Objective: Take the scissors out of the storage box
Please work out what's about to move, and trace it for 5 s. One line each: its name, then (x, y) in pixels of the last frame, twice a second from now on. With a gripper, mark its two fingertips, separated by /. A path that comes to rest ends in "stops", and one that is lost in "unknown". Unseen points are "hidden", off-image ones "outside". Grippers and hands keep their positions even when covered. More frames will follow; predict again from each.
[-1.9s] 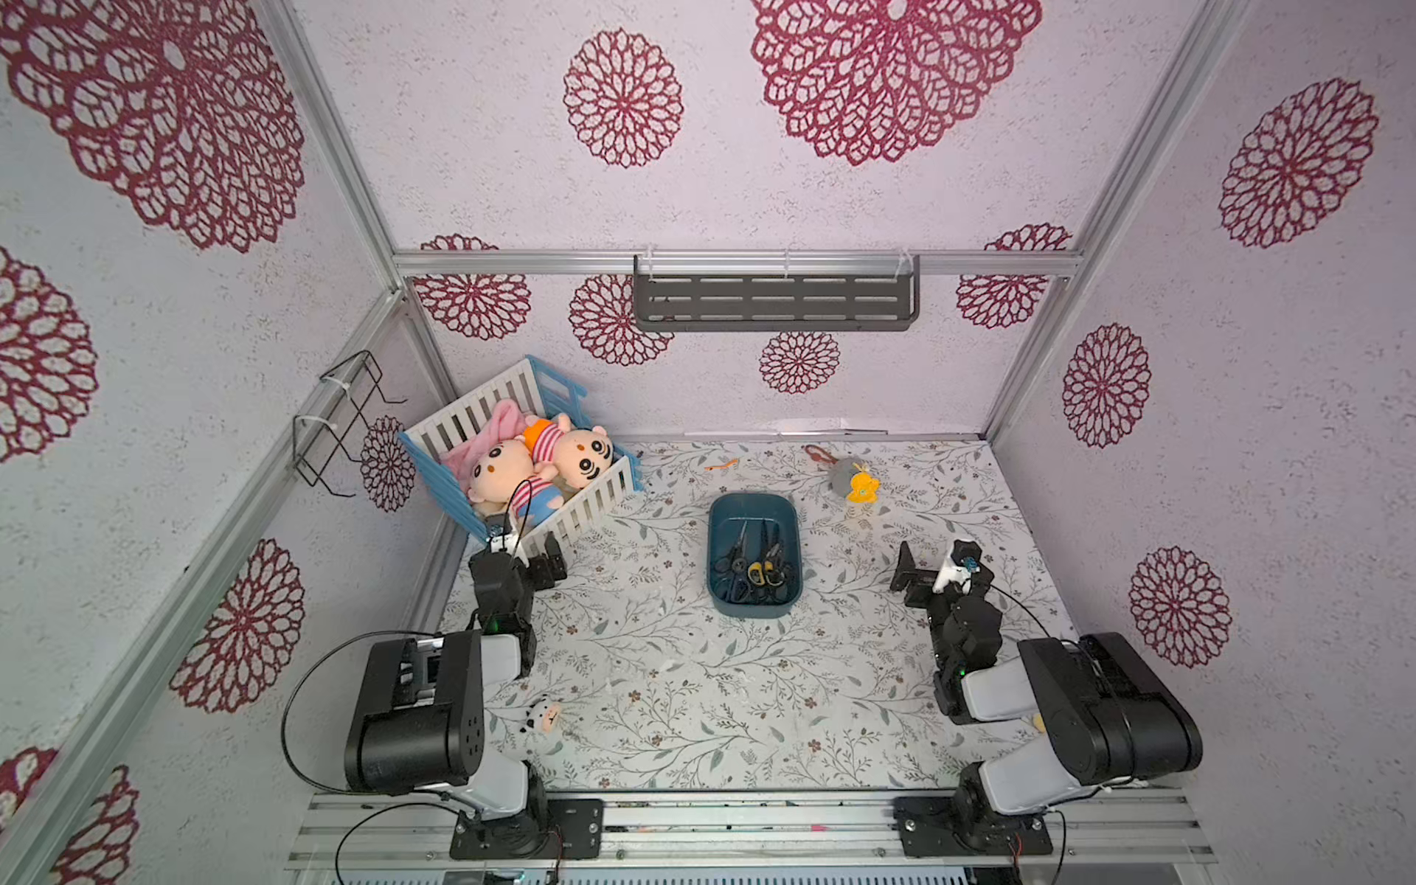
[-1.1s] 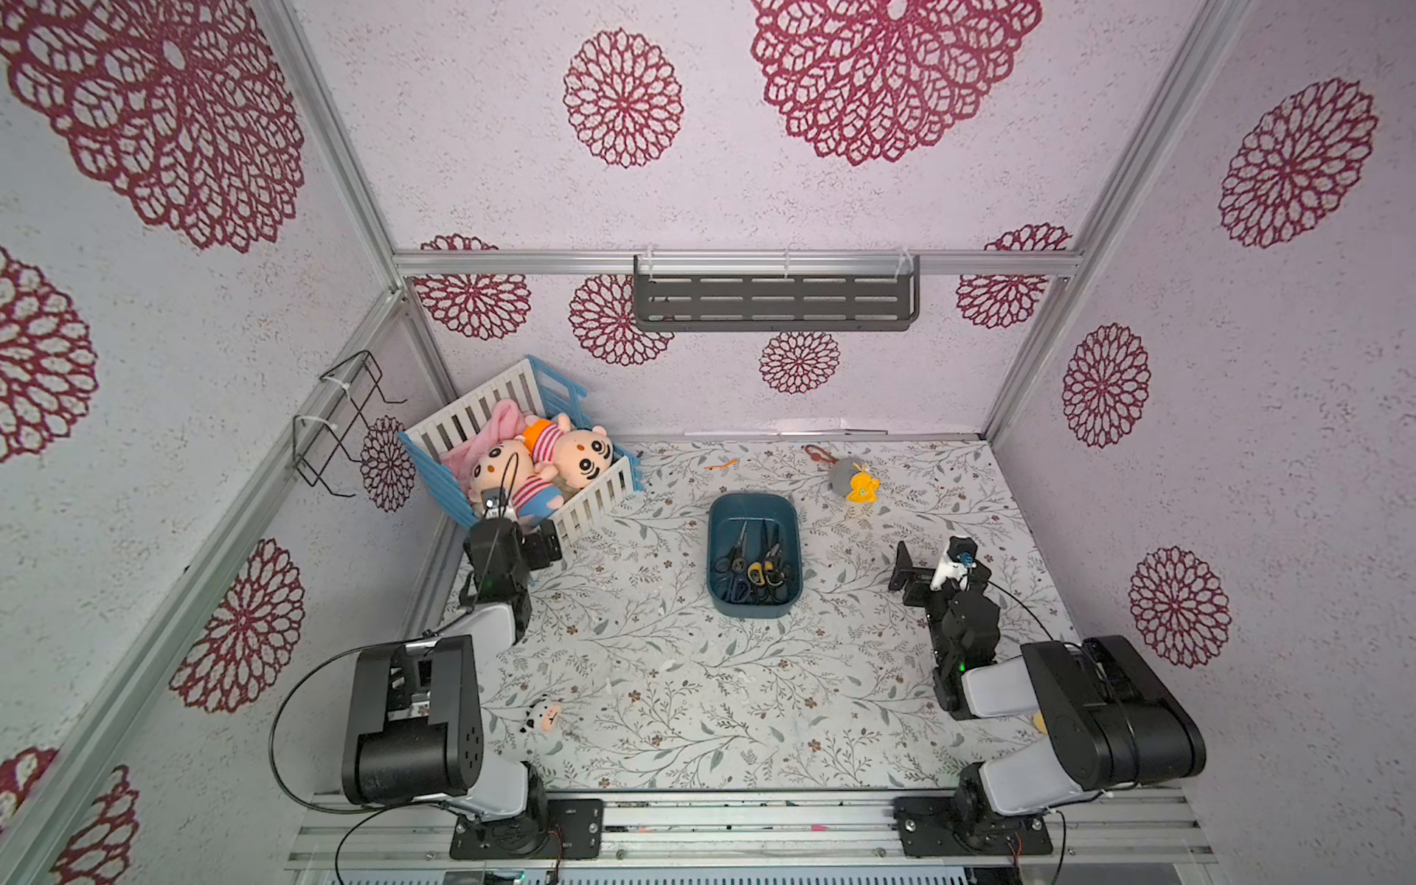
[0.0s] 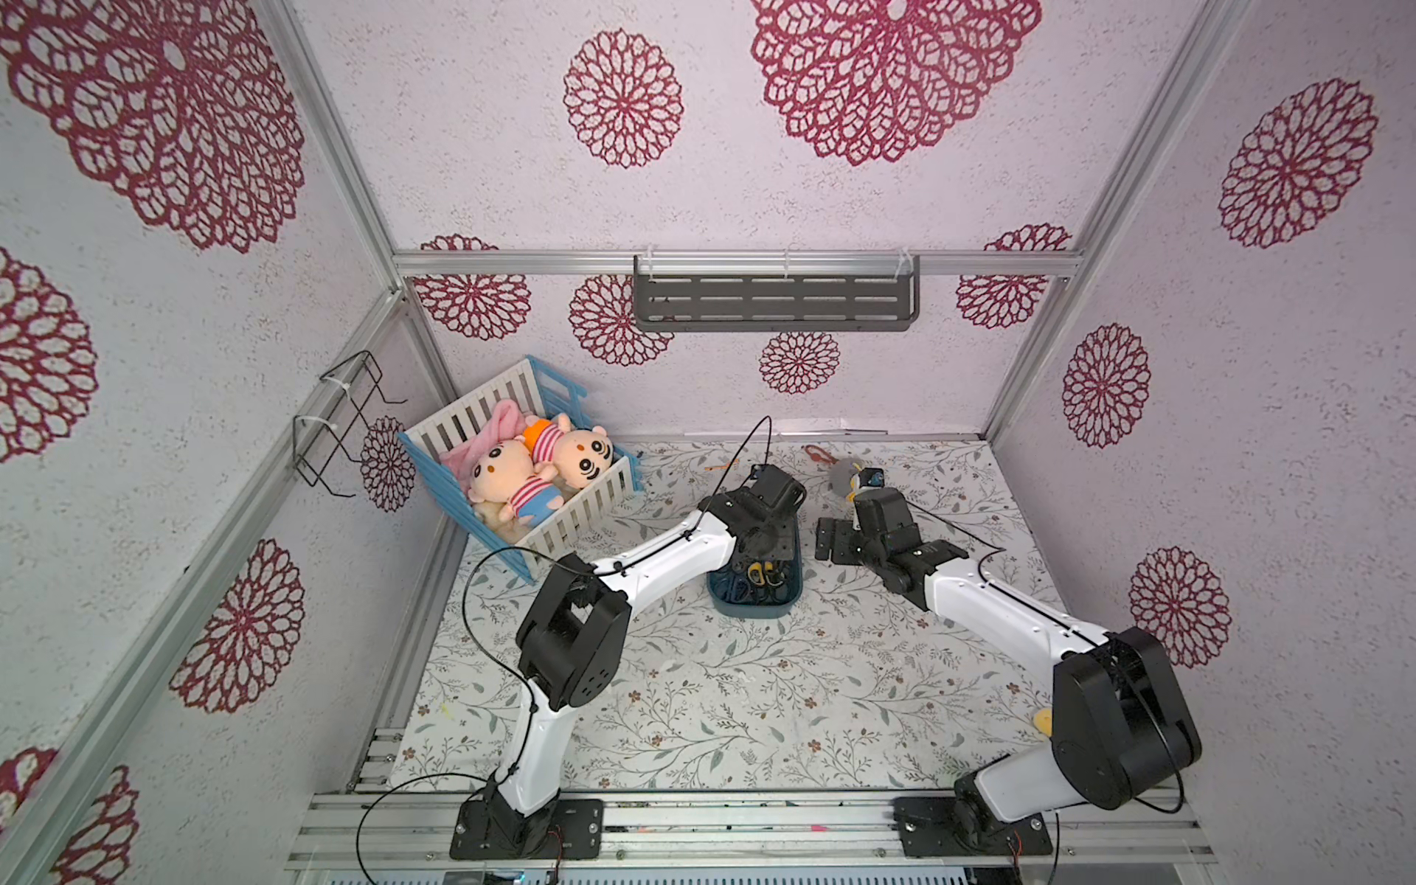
small black-handled scissors: (768, 564) (768, 564) (768, 564) (751, 543) hidden hidden (670, 648) stops
yellow-handled scissors: (765, 562) (765, 562) (765, 562) (765, 562) (765, 562) (765, 562) (765, 562) hidden hidden (768, 500) (771, 525)
robot's left gripper: (759, 541)/(783, 541) (763, 556)/(773, 555) (758, 567)/(764, 567) (757, 551)/(757, 551) (672, 592)/(672, 592) (650, 661)/(650, 661) (646, 665)/(659, 663) (639, 615)/(659, 610) (630, 600)/(648, 594) (690, 548)/(710, 544) (709, 549)/(709, 548)
robot's right gripper: (819, 530)/(872, 534) (840, 528)/(894, 535) (841, 527)/(894, 534) (841, 526)/(894, 534) (793, 512)/(844, 513) (748, 531)/(795, 526) (744, 554)/(775, 551) (751, 576)/(772, 574) (759, 575)/(767, 574) (758, 530)/(766, 529) (770, 542)/(778, 542)

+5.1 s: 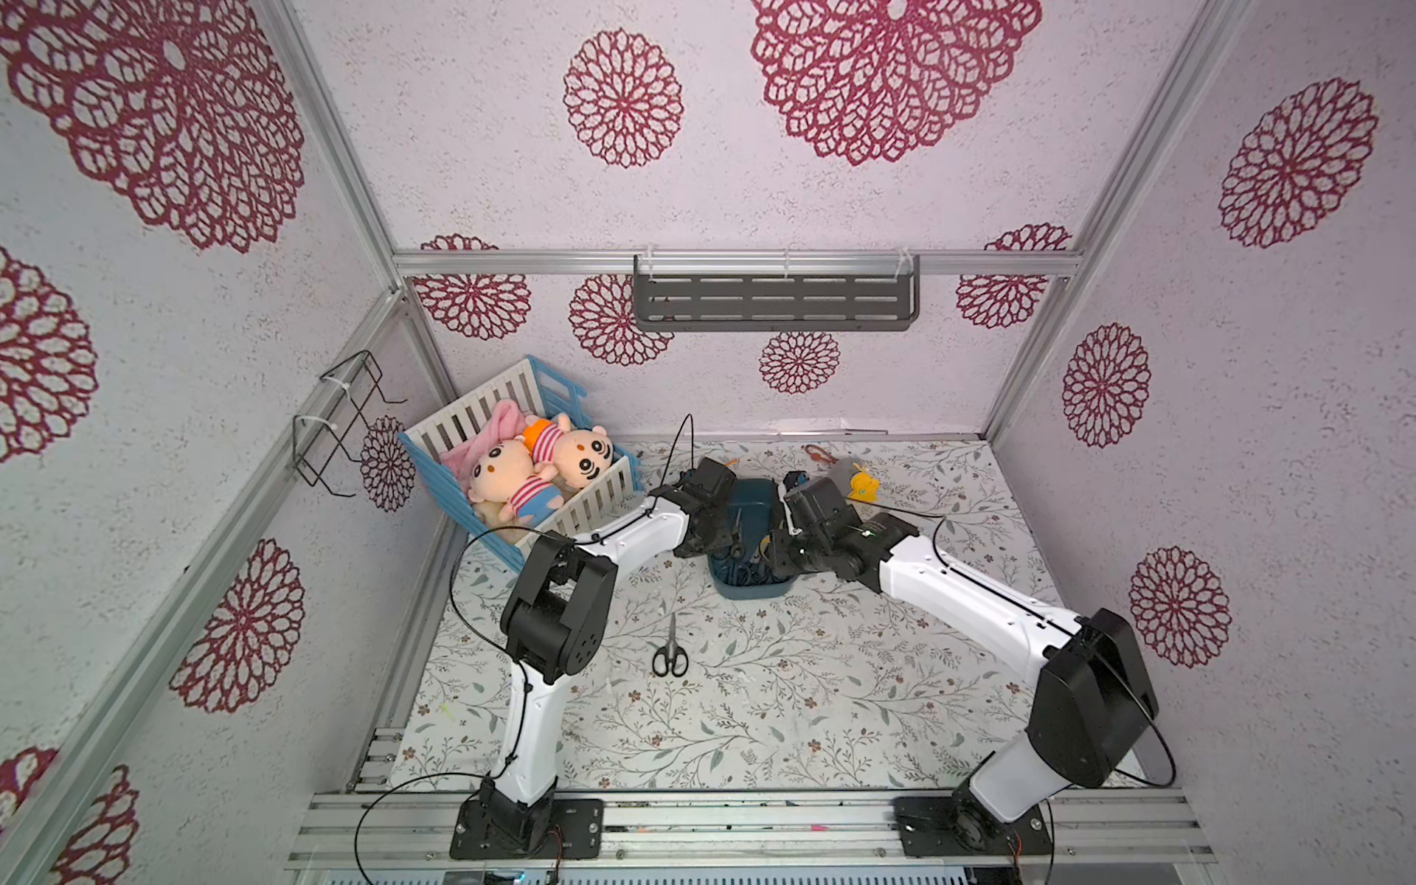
teal storage box: (752, 538) (737, 513) stops
yellow-handled scissors: (772, 533) (726, 589) (721, 646) stops
dark grey-handled scissors: (735, 540) (719, 516) (717, 513) (717, 513) (717, 513) hidden hidden hidden (741, 514) (761, 517) (775, 516)
blue-handled scissors: (750, 562) (739, 531) (739, 531) (739, 531) (739, 531) (739, 531) (739, 531) (739, 531) (739, 531) hidden hidden
large black-handled scissors: (763, 558) (750, 531) (748, 531) (748, 531) (748, 531) (748, 531) (748, 531) (748, 531) (748, 531) hidden hidden
all-black scissors: (770, 551) (754, 527) (752, 527) (752, 527) (752, 527) (752, 527) (752, 527) (752, 527) (752, 527) hidden hidden
robot's left gripper: (708, 542)/(708, 542) (677, 504)/(699, 497) (652, 490)/(682, 480) (643, 503)/(674, 493) (669, 495)/(696, 491) (726, 519)/(740, 518) (726, 526)/(737, 525) (732, 526)/(732, 526) (741, 501)/(741, 501) (771, 533)/(771, 533) (781, 538)/(781, 538)
robot's right gripper: (772, 553)/(780, 552) (726, 616)/(734, 615) (722, 671)/(730, 669) (708, 668)/(720, 667) (713, 614)/(741, 615) (804, 529)/(831, 539) (799, 537)/(825, 547) (799, 536)/(825, 545) (785, 495)/(809, 504) (765, 512)/(786, 522) (767, 509)/(775, 512)

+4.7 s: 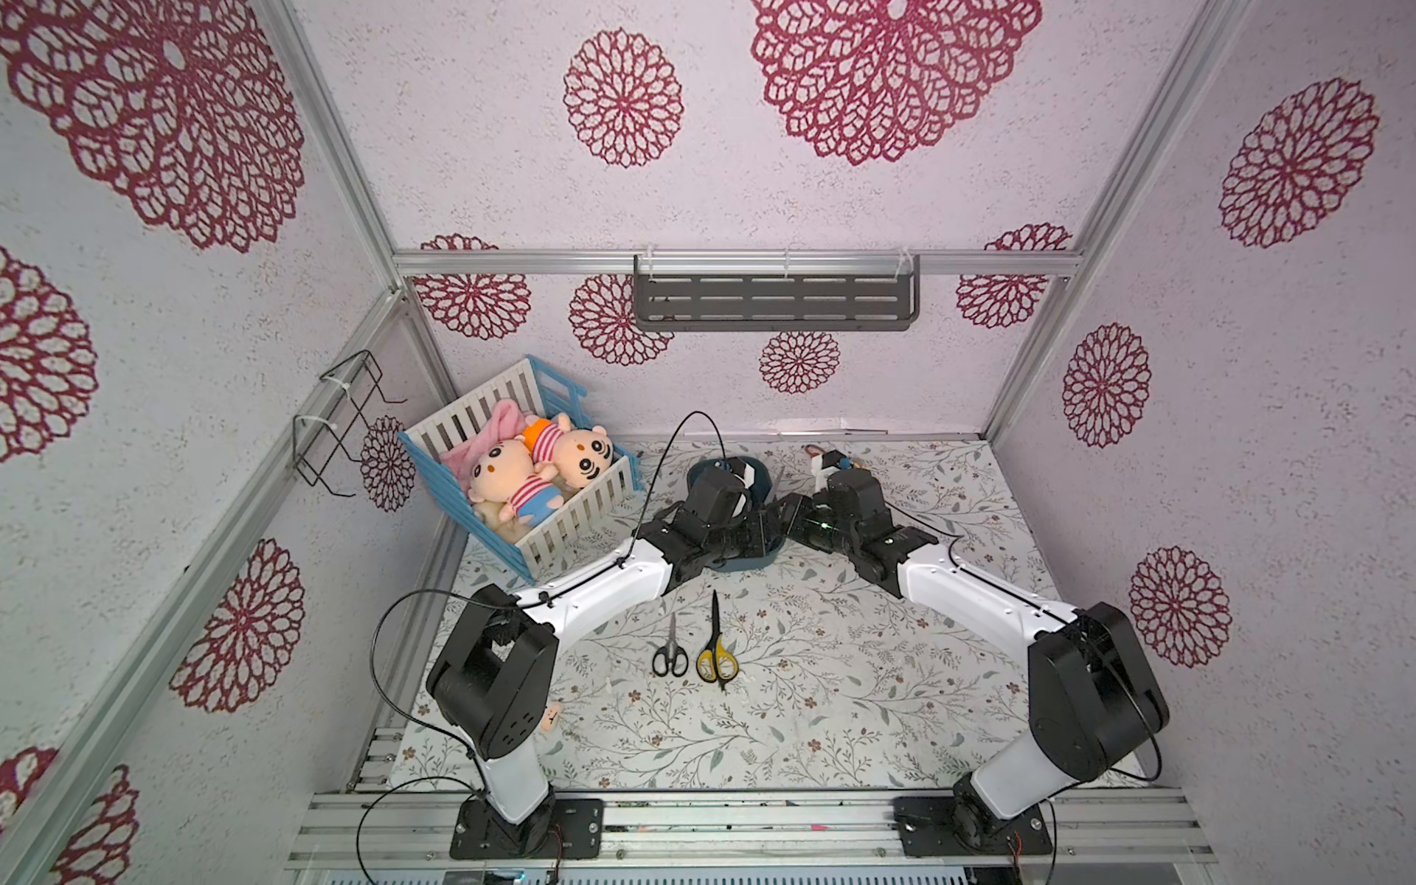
dark grey-handled scissors: (768, 516) (781, 516) (784, 564) (771, 639) stops
robot's left gripper: (775, 534)/(775, 534) (777, 537)/(781, 537) (718, 537)/(764, 531) (640, 530)/(693, 515) (633, 544)/(686, 529) (631, 541)/(684, 526) (630, 539)/(683, 524) (671, 509)/(717, 502) (712, 527)/(741, 524) (719, 539)/(738, 536) (729, 529)/(737, 527)
robot's right gripper: (765, 509)/(781, 517) (768, 509)/(771, 510) (784, 545)/(788, 546) (764, 640)/(768, 640) (760, 638)/(763, 639) (760, 635)/(764, 636) (762, 637)/(774, 640) (768, 590)/(788, 594) (776, 561)/(797, 566) (776, 551)/(797, 557) (776, 545)/(796, 551)

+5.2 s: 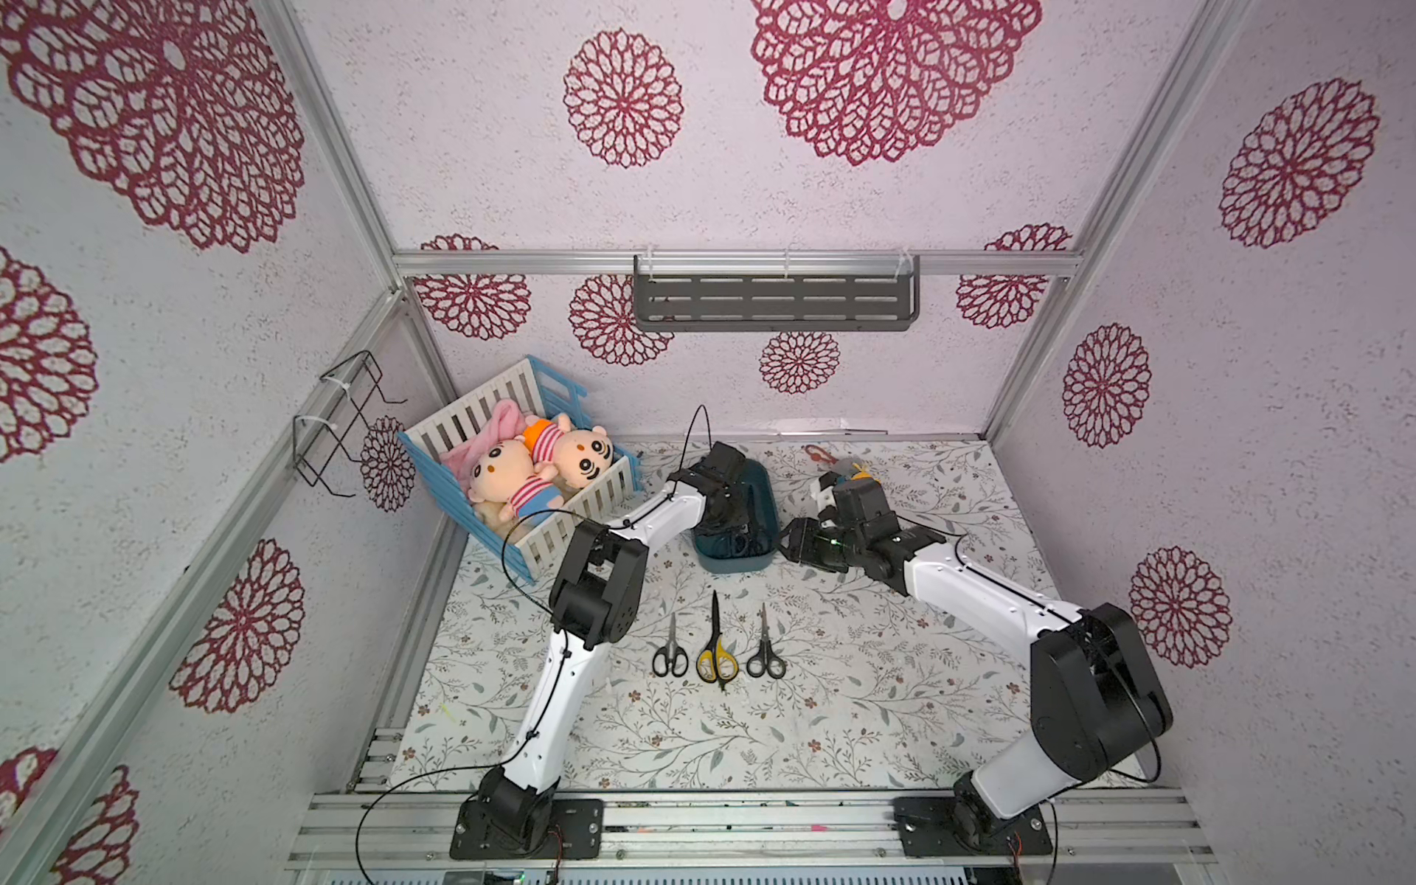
blue-handled scissors: (739, 531) (737, 522) (741, 518) (749, 520) (759, 524) (809, 597) (808, 622) (806, 633) stops
robot's left gripper: (733, 525)/(736, 524) (727, 509)/(731, 508) (730, 487)/(734, 485) (740, 494)/(744, 492) (727, 506)/(764, 489) (660, 498)/(711, 481) (638, 488)/(693, 472) (638, 492)/(692, 477) (644, 488)/(698, 474) (696, 507)/(744, 506) (720, 537)/(757, 536)
robot's right gripper: (774, 540)/(795, 547) (764, 532)/(783, 536) (746, 510)/(764, 512) (739, 525)/(751, 526) (754, 544)/(758, 545) (811, 617)/(814, 619) (815, 658)/(818, 659) (807, 656)/(812, 659) (813, 668)/(828, 675) (808, 620)/(831, 628) (798, 592)/(821, 599)

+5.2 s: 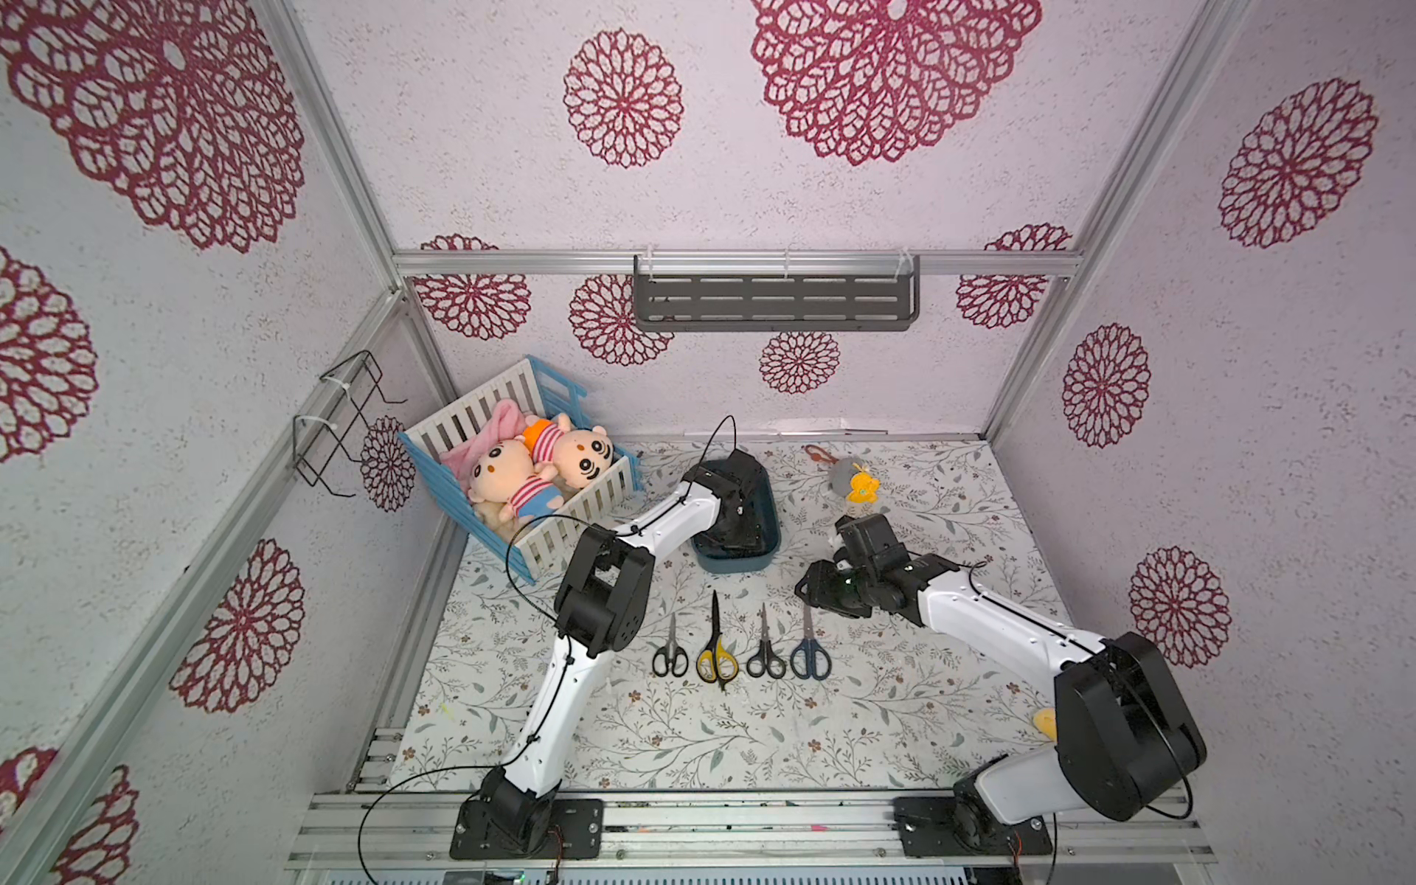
large black-handled scissors: (748, 531) (745, 529) (744, 526) (747, 525) (748, 526) (747, 527) (746, 525) (751, 511) (759, 489) (765, 491) (775, 492)
robot's left gripper: (721, 547)/(753, 546) (721, 540)/(738, 538) (721, 496)/(738, 493) (743, 507)/(743, 507) (742, 507)/(744, 506) (744, 538)/(747, 537) (741, 538)/(743, 538) (734, 541)/(734, 541) (742, 508)/(742, 508) (745, 509)/(745, 509) (757, 510)/(757, 510)
robot's right gripper: (796, 591)/(818, 597) (790, 584)/(812, 591) (775, 523)/(794, 530) (762, 494)/(778, 501) (766, 501)/(783, 507) (768, 505)/(784, 511) (768, 506)/(785, 511) (768, 510)/(787, 516) (763, 503)/(782, 508) stops

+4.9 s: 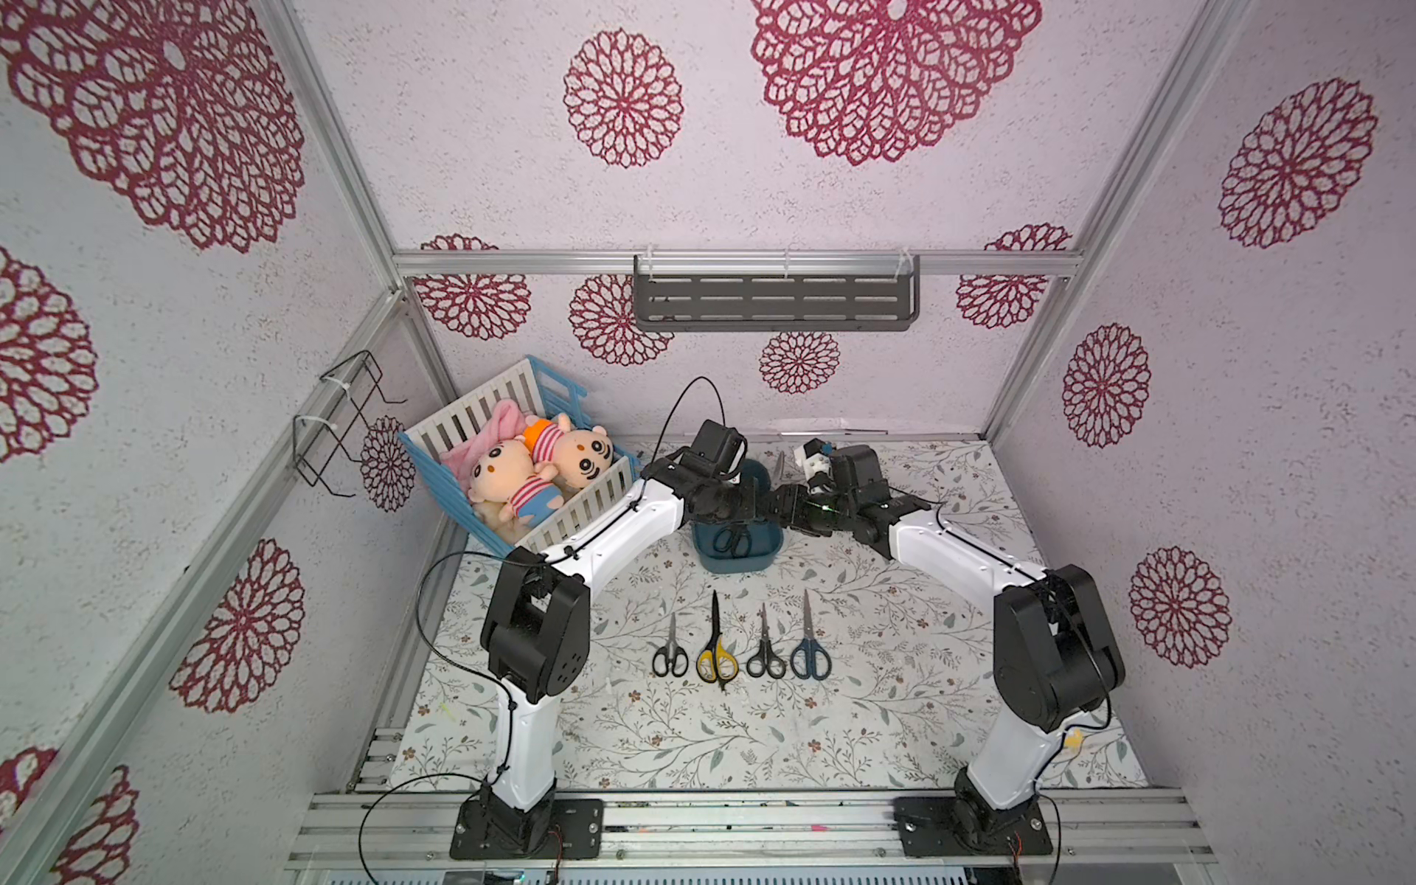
large black-handled scissors: (777, 493) (777, 496) (816, 555) (850, 635) stops
robot's left gripper: (755, 510)/(755, 510) (736, 508)/(767, 503) (682, 499)/(732, 491) (663, 494)/(715, 484) (662, 494)/(713, 484) (677, 500)/(726, 492) (705, 520)/(745, 521) (711, 538)/(741, 540) stops
robot's right gripper: (756, 507)/(775, 513) (765, 505)/(770, 507) (821, 592)/(827, 594) (841, 652)/(848, 656) (842, 653)/(863, 663) (844, 627)/(872, 639) (840, 595)/(868, 607) (827, 577)/(854, 588) (816, 575)/(842, 586) (809, 571)/(834, 583) (800, 563)/(825, 574)

